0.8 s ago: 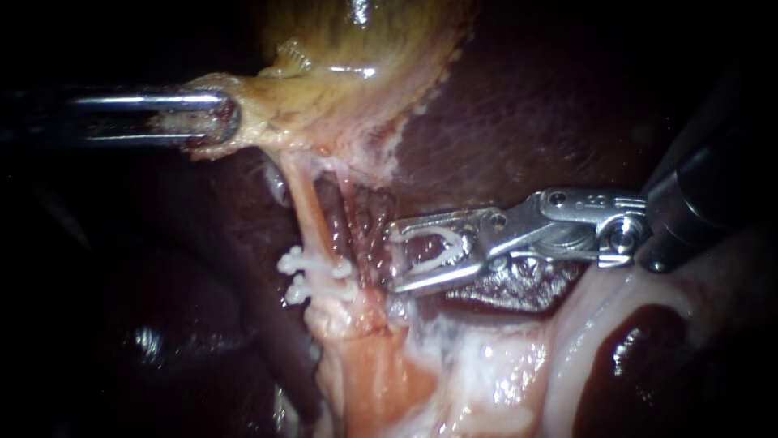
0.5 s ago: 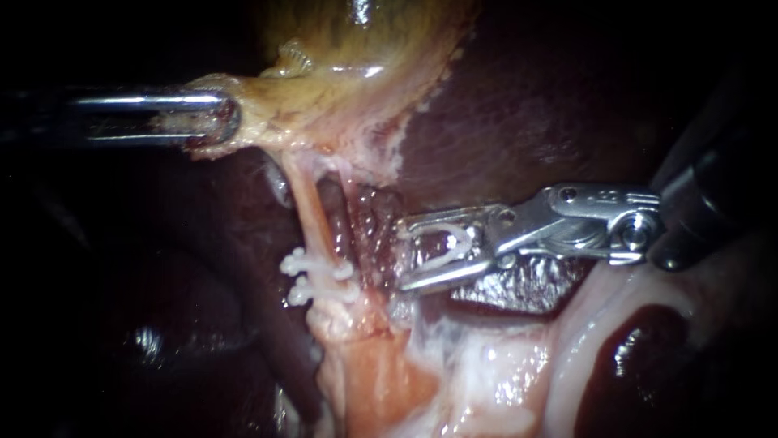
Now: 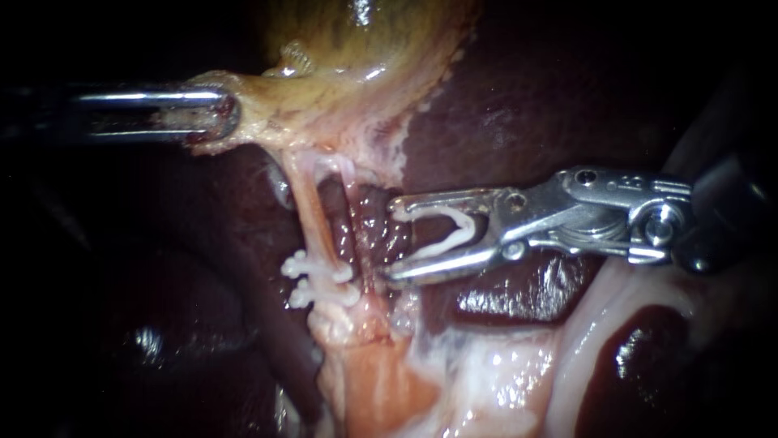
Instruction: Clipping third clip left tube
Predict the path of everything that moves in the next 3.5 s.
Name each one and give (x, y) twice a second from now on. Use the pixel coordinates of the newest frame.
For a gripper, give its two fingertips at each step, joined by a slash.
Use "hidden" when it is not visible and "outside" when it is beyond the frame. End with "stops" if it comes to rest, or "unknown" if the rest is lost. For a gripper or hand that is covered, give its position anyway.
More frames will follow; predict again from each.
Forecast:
white surgical clip: (438, 235) (412, 238) (379, 237) (335, 228) (296, 214) (289, 212) (292, 205) (296, 200)
right gripper: (393, 203)/(385, 275) (367, 206)/(358, 280) (340, 206)/(323, 278) (299, 200)/(281, 268) (256, 188)/(241, 256) (247, 183)/(227, 251) (243, 190)/(234, 228) (243, 193)/(244, 213)

